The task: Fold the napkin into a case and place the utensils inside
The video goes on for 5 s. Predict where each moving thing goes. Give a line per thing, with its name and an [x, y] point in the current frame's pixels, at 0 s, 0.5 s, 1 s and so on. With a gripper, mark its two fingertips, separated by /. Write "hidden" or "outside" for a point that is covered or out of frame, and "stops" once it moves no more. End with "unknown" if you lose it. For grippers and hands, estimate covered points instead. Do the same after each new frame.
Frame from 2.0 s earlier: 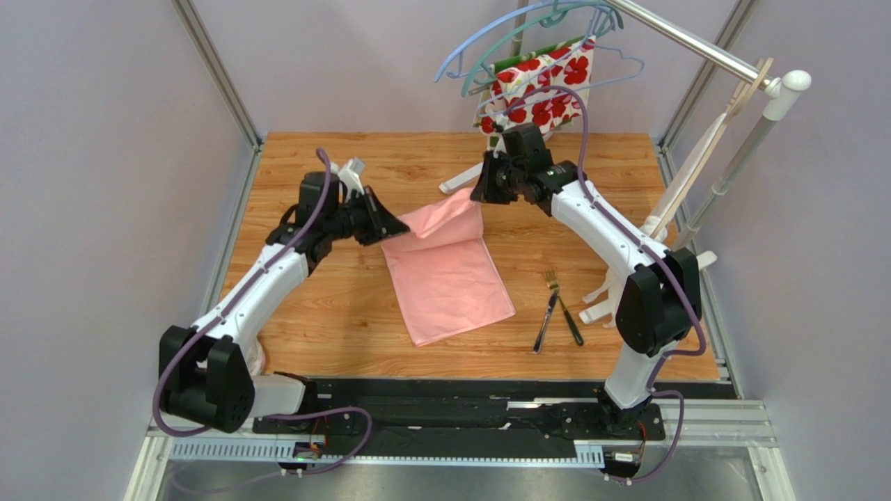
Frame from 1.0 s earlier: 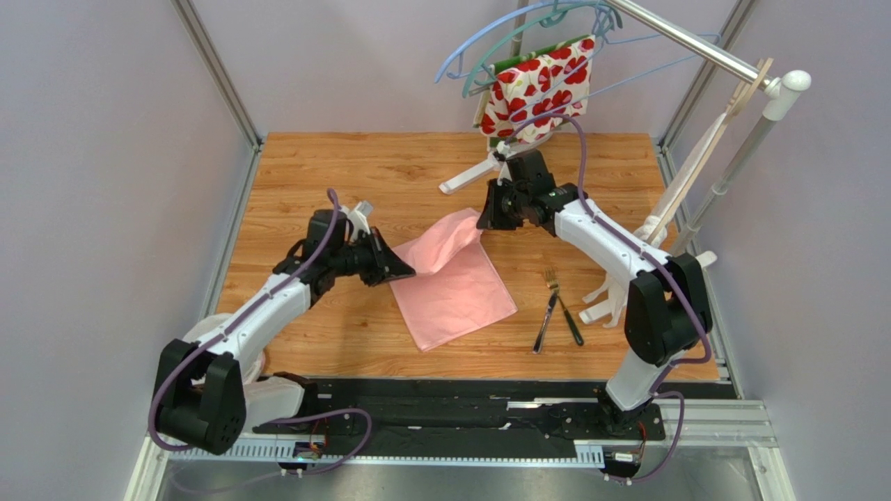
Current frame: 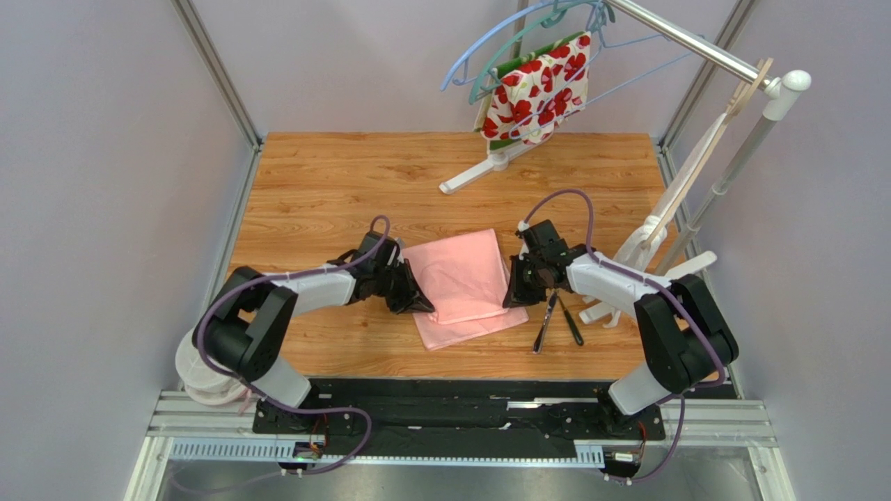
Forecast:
pink napkin: [461, 287] [461, 265] [469, 279] [464, 276] [472, 279] [477, 289] [474, 288] [463, 281] [462, 267] [460, 244] [458, 238]
robot's left gripper: [432, 308]/[432, 308] [421, 261]/[421, 261] [421, 256]/[421, 256] [424, 208]/[424, 208] [423, 229]/[423, 229] [440, 291]/[440, 291] [428, 288]/[428, 288] [423, 208]/[423, 208] [433, 165]/[433, 165] [440, 144]/[440, 144] [433, 173]/[433, 173]
robot's right gripper: [505, 305]/[505, 305] [493, 274]/[493, 274] [500, 251]/[500, 251] [511, 228]/[512, 228] [515, 228]/[516, 228] [519, 258]/[520, 258] [518, 271]/[518, 271] [501, 262]/[502, 263] [497, 237]/[498, 237] [507, 213]/[508, 213] [513, 219]/[513, 219]

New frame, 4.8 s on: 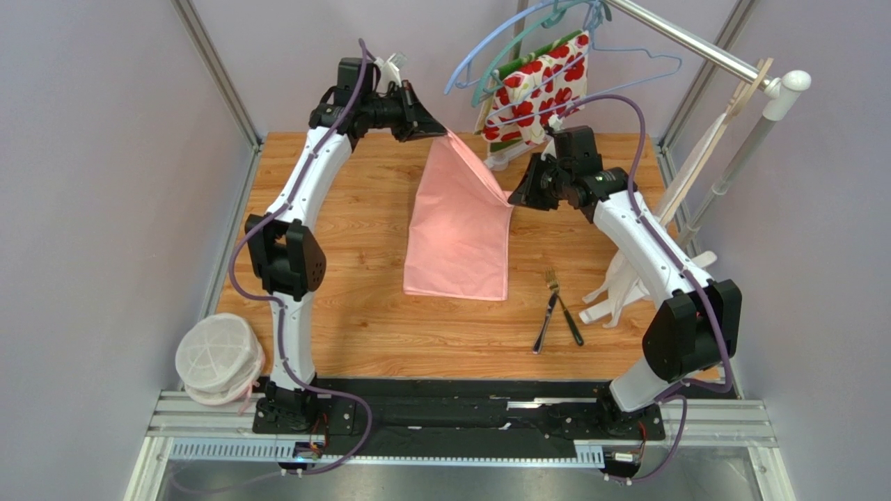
pink napkin: [458, 227] [458, 252] [457, 256] [457, 254] [457, 249] [456, 247] [451, 241] [444, 229] [443, 223] [443, 230] [442, 241]
robot's left gripper: [445, 130]/[445, 130] [419, 218]/[419, 218] [410, 259]/[410, 259] [411, 274]/[411, 274] [409, 280]/[409, 280] [406, 279]/[406, 279] [414, 222]/[414, 222] [411, 153]/[411, 153] [413, 143]/[413, 143] [406, 156]/[406, 156] [400, 200]/[400, 200]
robot's right gripper: [511, 201]/[512, 201] [508, 250]/[509, 250] [502, 270]/[502, 270] [500, 286]/[501, 286] [497, 290]/[497, 290] [496, 290]/[496, 290] [495, 239]/[496, 239] [493, 180]/[493, 180] [482, 161]/[482, 161] [477, 177]/[477, 177] [478, 203]/[478, 203]

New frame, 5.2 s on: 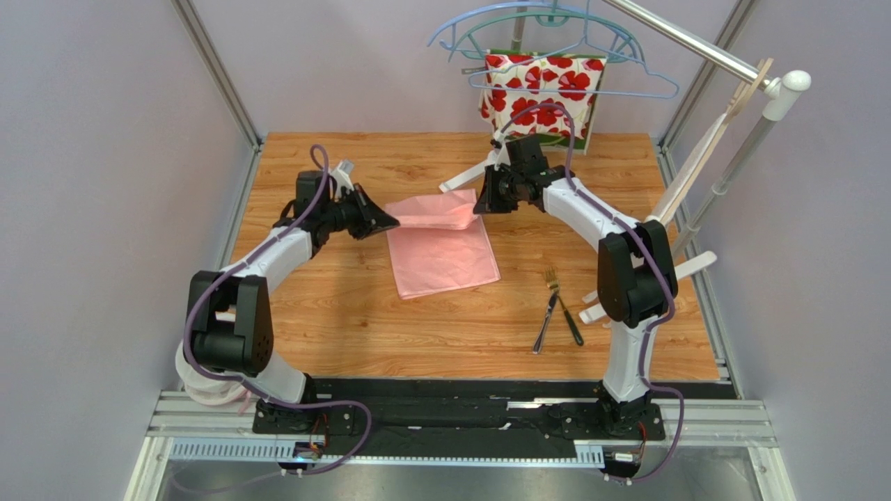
pink napkin: [441, 245] [441, 250] [448, 256] [454, 263] stops
robot's left gripper: [398, 221]/[398, 221] [410, 269]/[410, 269] [410, 247]/[410, 247] [424, 271]/[424, 271] [427, 304]/[427, 304] [422, 308]/[422, 308] [399, 305]/[423, 296] [400, 299]/[422, 289] [408, 312]/[425, 306] [414, 309]/[415, 308] [424, 318]/[424, 318]
robot's right gripper: [477, 211]/[477, 211] [480, 239]/[480, 239] [487, 232]/[487, 232] [494, 231]/[494, 231] [504, 260]/[504, 260] [504, 272]/[504, 272] [499, 279]/[520, 279] [496, 270]/[519, 270] [492, 275]/[515, 276] [488, 276]/[510, 276] [483, 281]/[505, 281]

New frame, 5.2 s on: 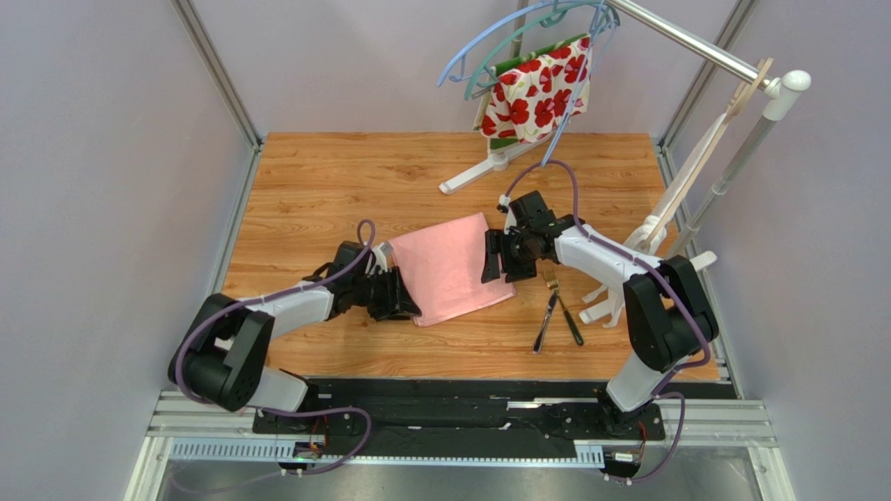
pink napkin: [451, 269] [454, 269] [451, 269] [451, 269] [451, 269] [451, 269] [446, 264] [438, 260] [439, 255] [444, 251] [448, 249]
robot's left gripper: [410, 317]/[421, 313] [425, 282]/[425, 282] [403, 295]/[403, 295] [389, 259]/[401, 253] [388, 243]/[396, 238] [388, 245]/[396, 238] [394, 233]/[394, 233] [372, 229]/[386, 216] [400, 234]/[400, 234] [392, 239]/[392, 239] [400, 209]/[400, 209]
robot's right gripper: [483, 281]/[505, 280] [484, 278]/[487, 278] [490, 283]/[490, 283] [478, 254]/[482, 255] [468, 237]/[474, 238] [465, 239]/[470, 240] [461, 244]/[466, 245] [455, 237]/[458, 237] [437, 223]/[452, 230] [450, 207]/[463, 217] [445, 210]/[460, 220]

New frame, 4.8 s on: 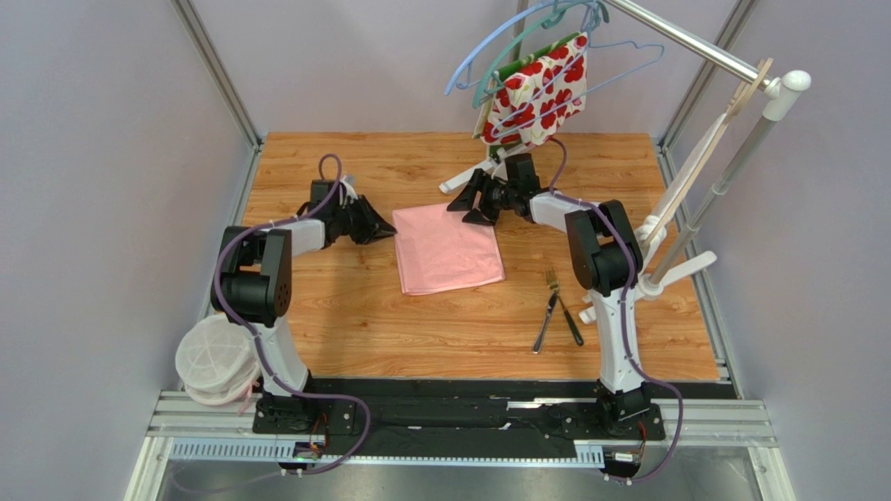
pink napkin: [448, 249] [448, 249] [448, 249] [447, 247] [446, 244] [445, 240] [446, 242] [444, 260] [447, 288] stops
robot's left gripper: [394, 233]/[396, 231] [406, 205]/[406, 205] [400, 214]/[400, 214] [398, 213]/[398, 213] [380, 204]/[394, 194] [404, 273]/[423, 264] [407, 279]/[422, 272] [417, 310]/[417, 310] [394, 326]/[416, 319] [428, 267]/[428, 267] [421, 284]/[421, 284]
robot's right gripper: [449, 208]/[463, 218] [419, 226]/[429, 231] [393, 250]/[399, 254] [384, 284]/[390, 287] [402, 261]/[414, 267] [460, 244]/[473, 253] [463, 251]/[477, 259] [480, 251]/[494, 257] [435, 234]/[452, 242] [427, 226]/[442, 238] [439, 215]/[452, 230]

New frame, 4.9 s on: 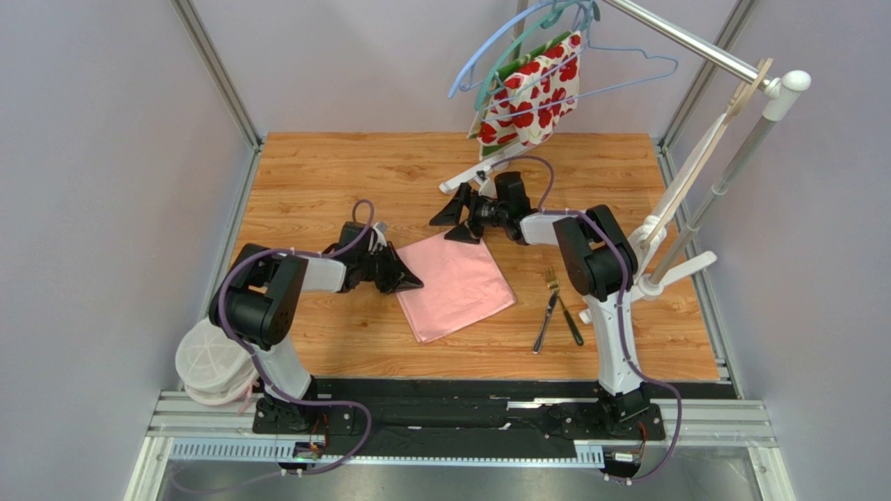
robot's left gripper: [422, 285]/[422, 285] [409, 278]/[409, 278] [453, 281]/[468, 287] [481, 302]/[493, 308] [486, 307]/[497, 313] [490, 313]/[491, 314] [477, 302]/[477, 302] [411, 262]/[411, 262] [403, 248]/[403, 248] [395, 249]/[395, 249] [391, 249]/[391, 249]
robot's right gripper: [433, 220]/[447, 234] [461, 203]/[473, 219] [484, 232]/[511, 245] [516, 281]/[544, 292] [522, 282]/[549, 292] [522, 282]/[548, 292] [519, 283]/[547, 293] [466, 244]/[491, 250] [424, 225]/[447, 230] [420, 227]/[442, 232] [418, 231]/[438, 236]

